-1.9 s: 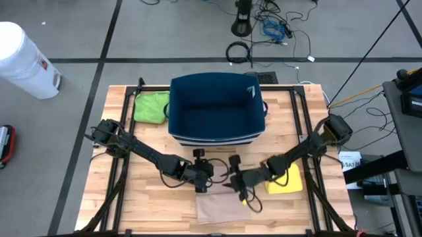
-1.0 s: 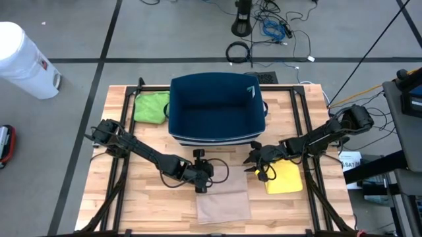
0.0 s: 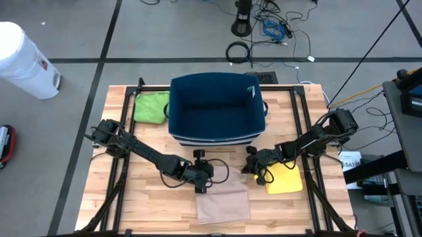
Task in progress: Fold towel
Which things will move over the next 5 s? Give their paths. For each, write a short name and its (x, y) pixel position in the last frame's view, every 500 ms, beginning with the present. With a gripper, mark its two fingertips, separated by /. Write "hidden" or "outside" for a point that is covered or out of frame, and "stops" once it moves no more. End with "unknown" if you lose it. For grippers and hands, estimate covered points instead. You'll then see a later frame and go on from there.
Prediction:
pink towel: (223, 194) (223, 194) (223, 199) (223, 198) (223, 199) (223, 199) (223, 199) (223, 199) (222, 199) (222, 204) (223, 209)
robot's left gripper: (213, 166)/(213, 172) (211, 163)/(211, 169) (219, 172)/(217, 179) (226, 173)/(222, 183) (229, 176)/(224, 188) (219, 177)/(216, 184) (208, 180)/(206, 184) (206, 180)/(204, 184) (205, 178)/(204, 181) (202, 189)/(201, 191) (200, 197)/(199, 198)
robot's right gripper: (241, 173)/(241, 173) (239, 171)/(239, 171) (235, 182)/(235, 182) (231, 183)/(231, 183) (233, 181)/(233, 181) (235, 181)/(235, 181) (238, 182)/(238, 182) (242, 180)/(242, 180) (243, 180)/(243, 180) (245, 184)/(245, 184) (244, 199)/(244, 199)

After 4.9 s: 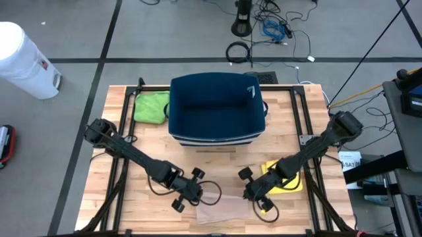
robot's left gripper: (200, 195)/(199, 196) (198, 204)/(197, 205) (199, 210)/(197, 211) (199, 209)/(195, 216) (191, 200)/(187, 207) (195, 199)/(192, 205) (193, 203)/(189, 210) (197, 206)/(194, 213) (196, 208)/(194, 213) (199, 202)/(198, 204) (200, 204)/(200, 204)
robot's right gripper: (244, 198)/(244, 198) (247, 204)/(244, 201) (245, 206)/(242, 202) (240, 208)/(237, 203) stops

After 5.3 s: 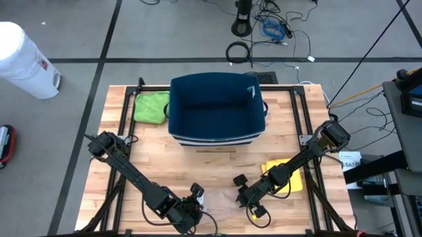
robot's left gripper: (203, 207)/(203, 207) (204, 201)/(204, 201) (204, 199)/(204, 199) (204, 199)/(204, 199) (204, 199)/(204, 199) (204, 199)/(204, 199) (204, 200)/(204, 200) (200, 214)/(200, 214) (201, 219)/(201, 219) (201, 225)/(201, 226) (204, 223)/(201, 228)
robot's right gripper: (239, 206)/(236, 202) (240, 212)/(235, 203) (242, 212)/(238, 206) (242, 212)/(238, 206) (243, 215)/(239, 209) (241, 212)/(238, 207) (238, 212)/(238, 211) (244, 207)/(244, 207) (248, 208)/(248, 208) (251, 211)/(247, 204) (250, 211)/(246, 204)

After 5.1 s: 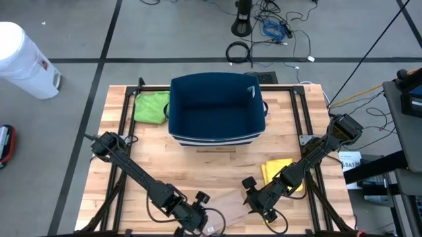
pink towel: (224, 211) (226, 211) (225, 205) (222, 191) (217, 184) (215, 182) (215, 182) (215, 182) (224, 179) (241, 172) (253, 173)
robot's left gripper: (206, 220)/(203, 225) (211, 214)/(208, 220) (209, 202)/(206, 207) (207, 179)/(205, 183) (214, 180)/(212, 185) (217, 206)/(215, 212) (221, 206)/(218, 212) stops
robot's right gripper: (248, 213)/(244, 205) (241, 215)/(237, 208) (235, 210)/(231, 203) (234, 187)/(232, 182) (236, 189)/(233, 183) (230, 195)/(226, 185) (227, 194)/(223, 185) (226, 190)/(225, 186) (235, 184)/(235, 184) (252, 171)/(252, 170) (262, 167)/(262, 167)

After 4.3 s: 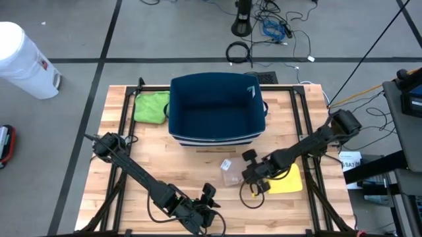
pink towel: (237, 172) (248, 173) (260, 174) (265, 176) (268, 179) stops
robot's left gripper: (221, 206)/(219, 212) (222, 206)/(220, 212) (222, 205)/(220, 211) (223, 205)/(220, 211) (224, 203)/(222, 209) (224, 203)/(222, 209) (223, 201)/(221, 207) (215, 184)/(213, 190) (213, 181)/(211, 187) stops
robot's right gripper: (247, 174)/(247, 174) (257, 165)/(257, 165) (270, 172)/(270, 172) (279, 175)/(279, 175) (279, 182)/(279, 182) (280, 189)/(278, 182) (279, 187)/(277, 178) (270, 186)/(268, 177) (263, 187)/(261, 177) (256, 187)/(254, 177) (256, 187)/(254, 177)

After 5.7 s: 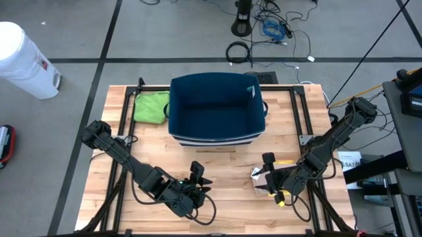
green towel: (152, 107) (152, 107) (152, 107) (152, 107) (152, 107) (152, 107) (152, 107) (152, 107) (152, 108) (155, 113) (165, 136)
blue fabric bin: (217, 109) (217, 109) (217, 109) (217, 109) (217, 109) (217, 109) (217, 107) (218, 104) (218, 101) stops
robot's left gripper: (213, 181)/(211, 187) (218, 176)/(215, 181) (219, 174)/(218, 180) (218, 177)/(217, 183) (202, 167)/(201, 173) (182, 152)/(182, 157) (165, 131)/(168, 135) (161, 121)/(166, 128) (158, 120)/(164, 126) (164, 127)/(165, 128) (172, 155)/(172, 155)

